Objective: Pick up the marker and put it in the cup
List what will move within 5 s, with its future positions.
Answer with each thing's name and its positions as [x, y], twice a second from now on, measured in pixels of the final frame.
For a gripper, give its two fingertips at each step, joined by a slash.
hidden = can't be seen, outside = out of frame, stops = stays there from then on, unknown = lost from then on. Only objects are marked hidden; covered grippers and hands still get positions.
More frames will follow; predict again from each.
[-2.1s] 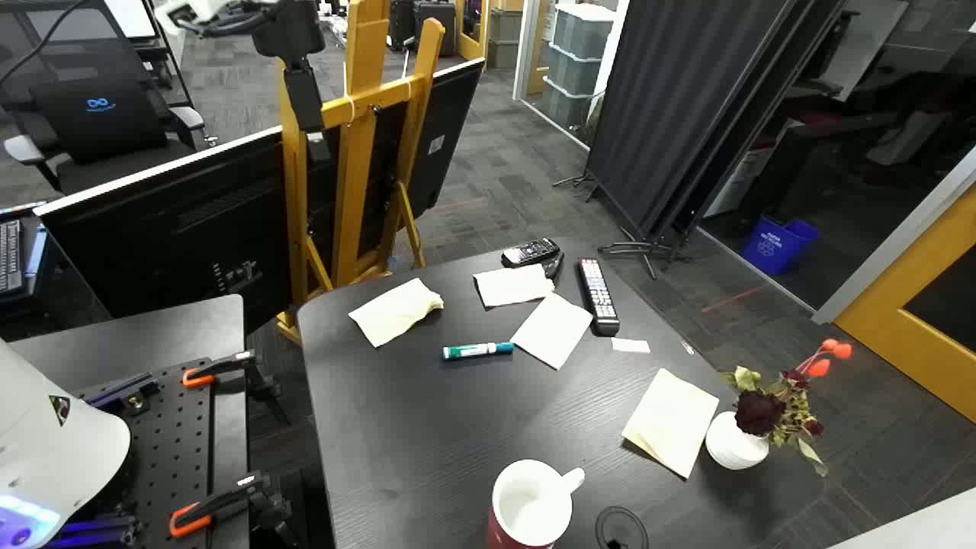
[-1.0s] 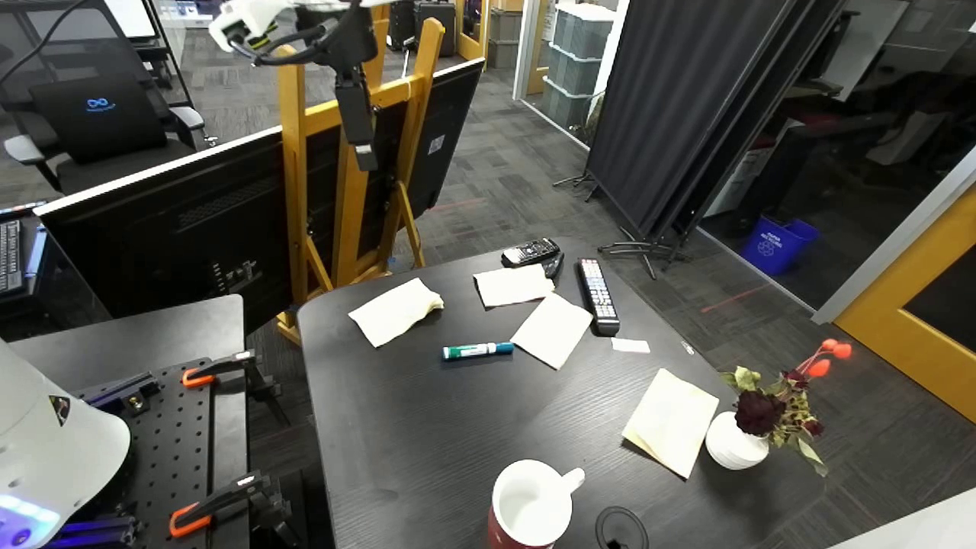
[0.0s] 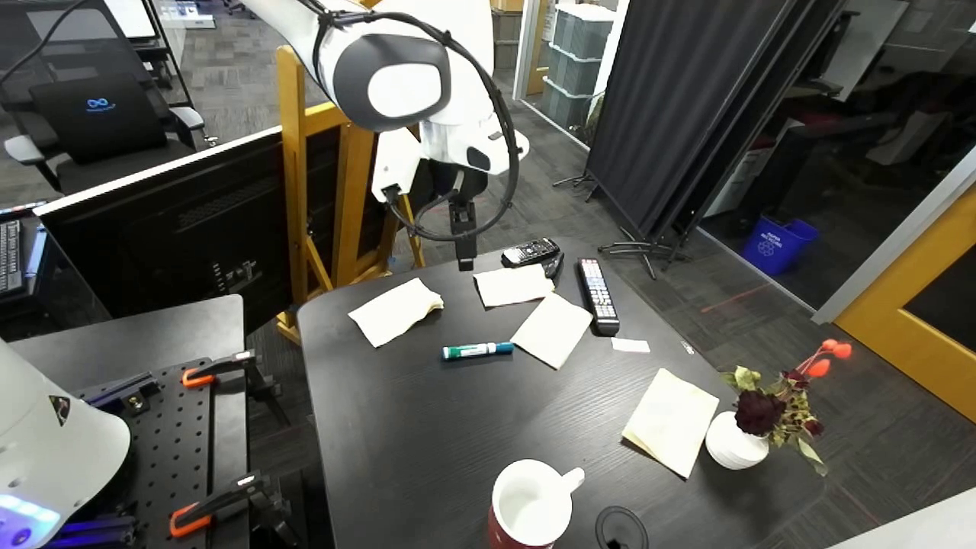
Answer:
green and white marker: [477, 351] [477, 351] [477, 351] [477, 351] [477, 351] [477, 351] [477, 351] [478, 350] [484, 338] [491, 326] [486, 302]
gripper: [468, 266]/[462, 230] [489, 308]/[485, 270] [496, 332]/[493, 294] [490, 343]/[488, 306] [491, 350]/[488, 313] [490, 362]/[488, 325] [488, 368]/[485, 332] [487, 368]/[485, 345] [489, 361]/[488, 353] [499, 336]/[498, 328] [488, 292]/[488, 284]

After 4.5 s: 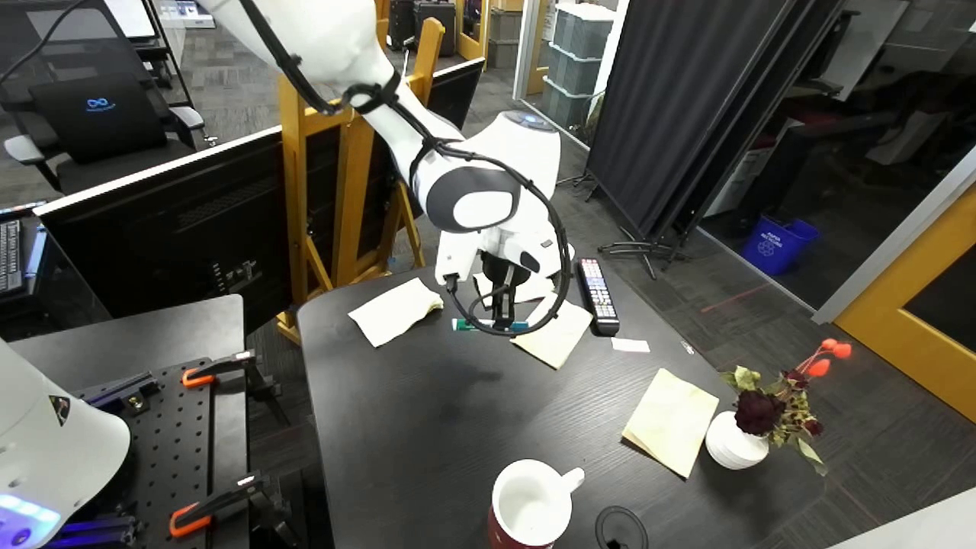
green and white marker: [491, 325] [486, 301] [481, 276] [505, 289] [534, 308] [538, 345] [531, 401] [544, 447] [560, 479] [560, 498] [543, 505]
gripper: [499, 333]/[499, 325] [487, 289]/[487, 281] [489, 279]/[490, 270] [510, 298]/[514, 290] [539, 315]/[546, 307] [537, 352]/[551, 345] [527, 411]/[543, 404] [539, 455]/[555, 449] [562, 493]/[578, 488] [563, 508]/[578, 504] [545, 506]/[589, 493]

